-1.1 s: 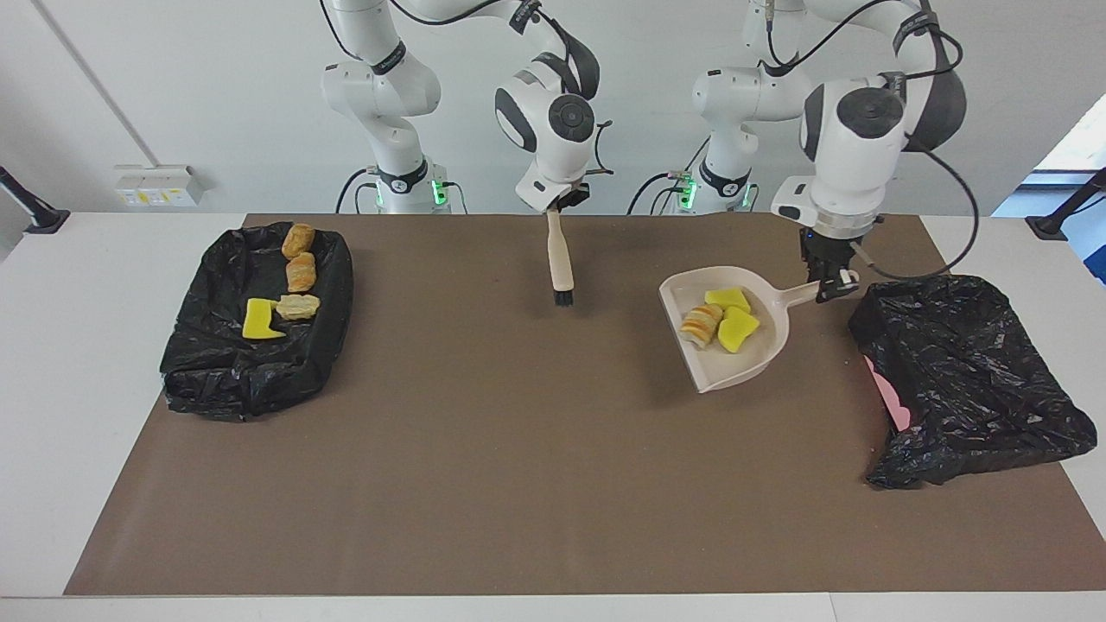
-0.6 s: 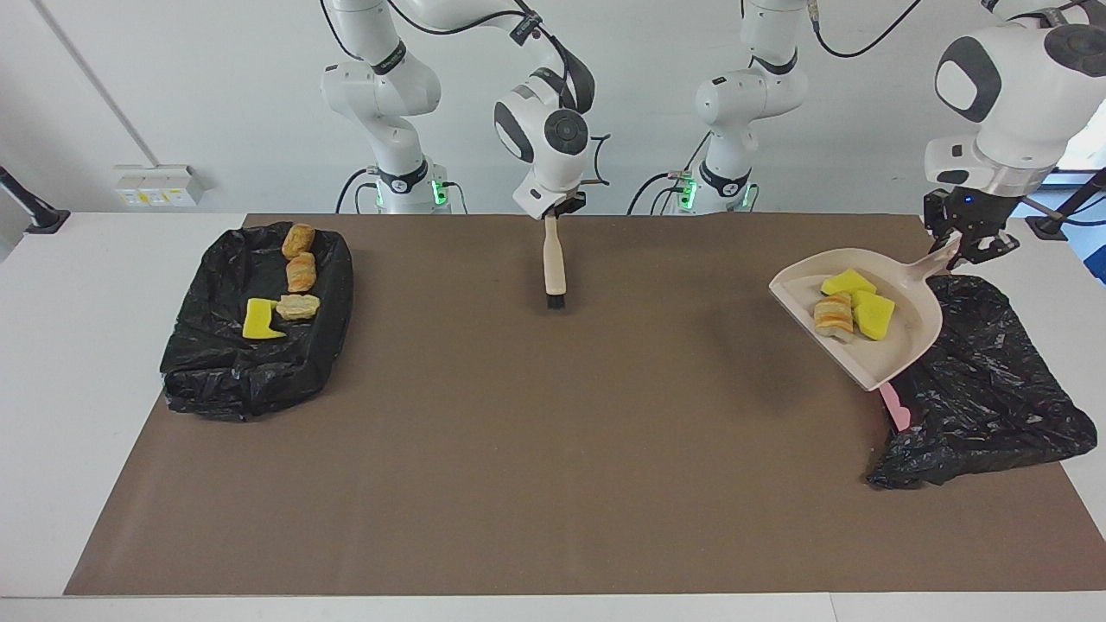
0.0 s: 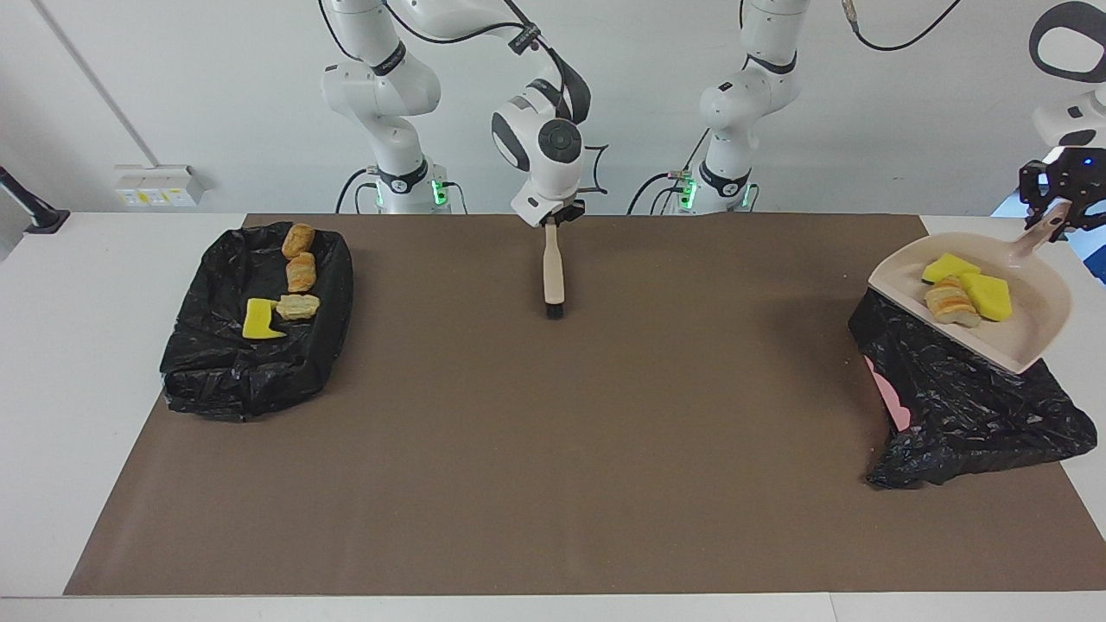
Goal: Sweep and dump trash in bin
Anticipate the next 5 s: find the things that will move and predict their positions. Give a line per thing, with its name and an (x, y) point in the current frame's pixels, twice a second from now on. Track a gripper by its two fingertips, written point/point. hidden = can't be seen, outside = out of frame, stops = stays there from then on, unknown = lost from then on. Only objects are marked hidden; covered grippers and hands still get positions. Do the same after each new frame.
beige dustpan: (975, 297) (1007, 297) (1033, 309) (1041, 315) (1054, 306) (1033, 300) (973, 309) (872, 336) (800, 351) (675, 386) (609, 413)
bread piece: (950, 304) (981, 304) (1008, 317) (964, 337) (922, 354) stops
yellow sponge piece: (949, 268) (981, 268) (1011, 278) (1007, 290) (981, 311) hidden hidden (973, 320) stops
yellow sponge piece: (987, 295) (1021, 295) (1048, 307) (1019, 323) (985, 342) hidden hidden (983, 346) stops
robot's left gripper: (1034, 226)/(1055, 235) (1090, 226)/outside outside outside outside outside (1074, 232)/(1091, 246) (933, 252)/(952, 263) (773, 271)/(791, 278) (659, 315)/(675, 318) (578, 338)/(594, 340)
robot's right gripper: (544, 224)/(556, 224) (542, 226)/(561, 226) (522, 252)/(566, 252) (494, 272)/(542, 273) (363, 298)/(419, 306) (234, 234)/(296, 243) (216, 175)/(279, 184) (205, 176)/(265, 184) (202, 179)/(263, 188) (205, 179)/(267, 187) (214, 179)/(277, 186)

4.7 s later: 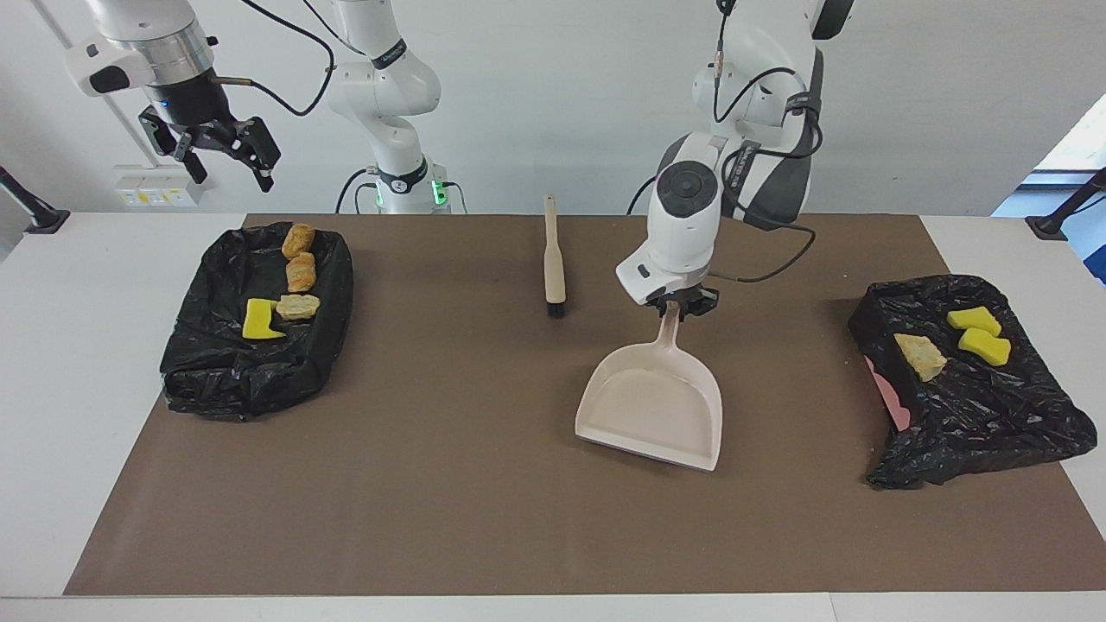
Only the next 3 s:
beige dustpan: (652, 399) (569, 427) (558, 435) stops
robot's left gripper: (615, 326)/(631, 328) (565, 344)/(581, 345) (553, 354)/(569, 355) (547, 349)/(589, 351) (676, 297)/(731, 300) (788, 237)/(849, 245) (829, 192)/(895, 197)

